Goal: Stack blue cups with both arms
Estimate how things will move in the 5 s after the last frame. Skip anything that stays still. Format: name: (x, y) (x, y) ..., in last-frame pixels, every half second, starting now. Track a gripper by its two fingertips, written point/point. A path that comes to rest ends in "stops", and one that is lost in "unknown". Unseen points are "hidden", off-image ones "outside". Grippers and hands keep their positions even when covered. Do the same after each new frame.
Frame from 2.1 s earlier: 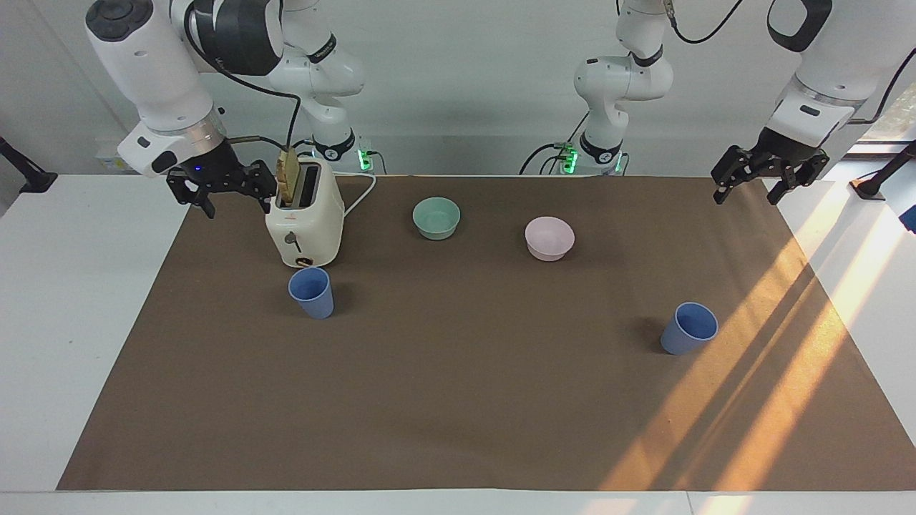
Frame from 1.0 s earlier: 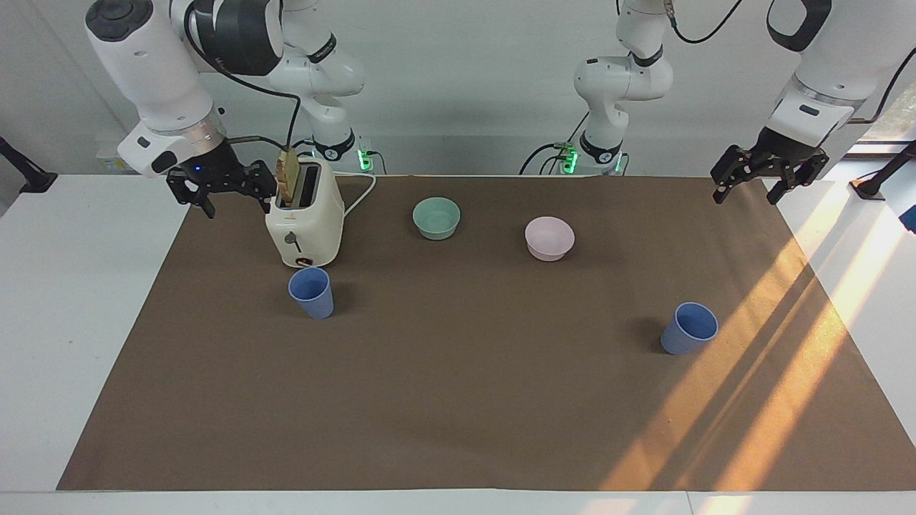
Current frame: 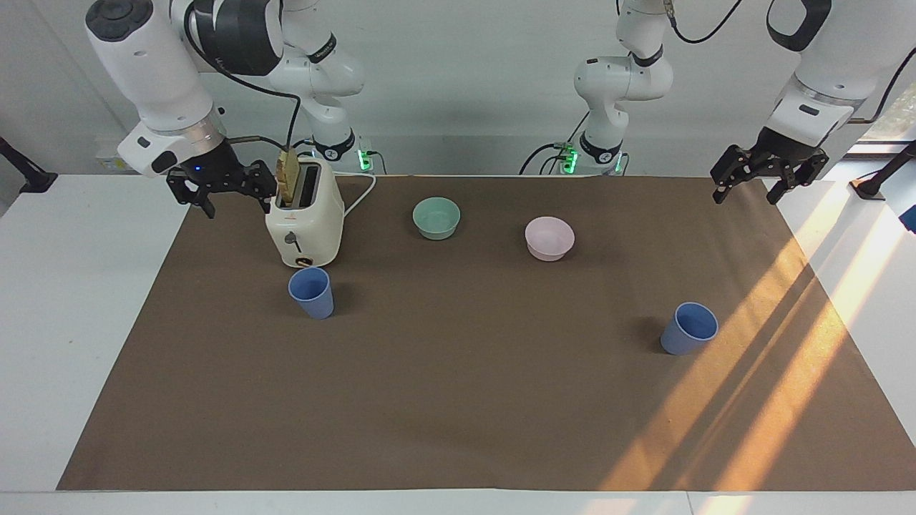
blue plastic cup: (690, 329) (690, 329) (690, 329) (690, 329) (690, 329) (690, 329) (690, 329) (687, 325) (669, 309) (611, 296) (527, 287)
robot's left gripper: (720, 200)/(770, 200) (718, 201)/(769, 202) (722, 223)/(773, 225) (712, 262)/(761, 264) (707, 299)/(753, 300) (710, 317)/(749, 319) (702, 328)/(731, 329) (701, 327)/(702, 327) (656, 306)/(658, 307) (570, 298)/(571, 298) (522, 289)/(524, 289)

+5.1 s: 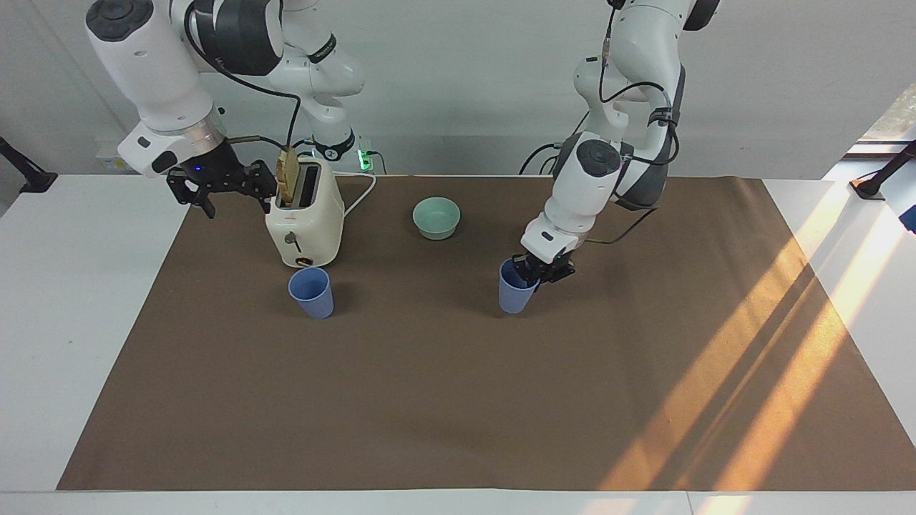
blue plastic cup: (312, 292) (312, 292) (312, 292) (312, 292) (313, 292) (319, 292) (333, 276) (432, 249) (495, 242) (503, 258) (501, 274)
robot's left gripper: (520, 289)/(522, 289) (507, 291)/(529, 293) (559, 286)/(601, 289) (666, 252)/(714, 257) (715, 227)/(766, 231) (725, 226)/(776, 230) (709, 225)/(759, 228) (716, 224)/(765, 227) (732, 215)/(782, 217) stops
robot's right gripper: (216, 215)/(268, 210) (220, 222)/(271, 218) (245, 263)/(291, 258) (274, 294)/(316, 288) (284, 297)/(310, 293) (303, 294)/(304, 293) (353, 260)/(355, 260) (439, 236)/(441, 237) (484, 243)/(485, 243) (481, 258)/(483, 258) (481, 269)/(487, 269)

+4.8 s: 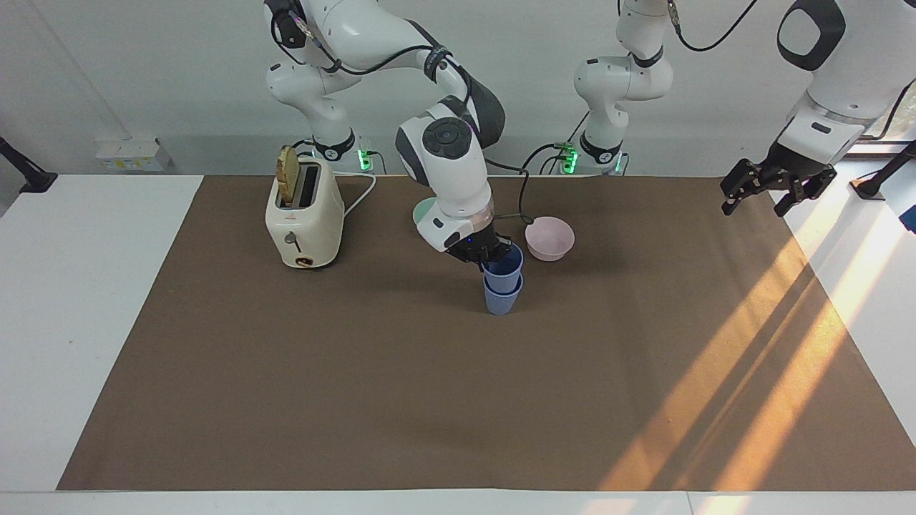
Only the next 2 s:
robot's right gripper: (483, 269)/(484, 269) (470, 268)/(499, 267) (399, 228)/(446, 230) (276, 201)/(329, 200) (219, 196)/(272, 198)

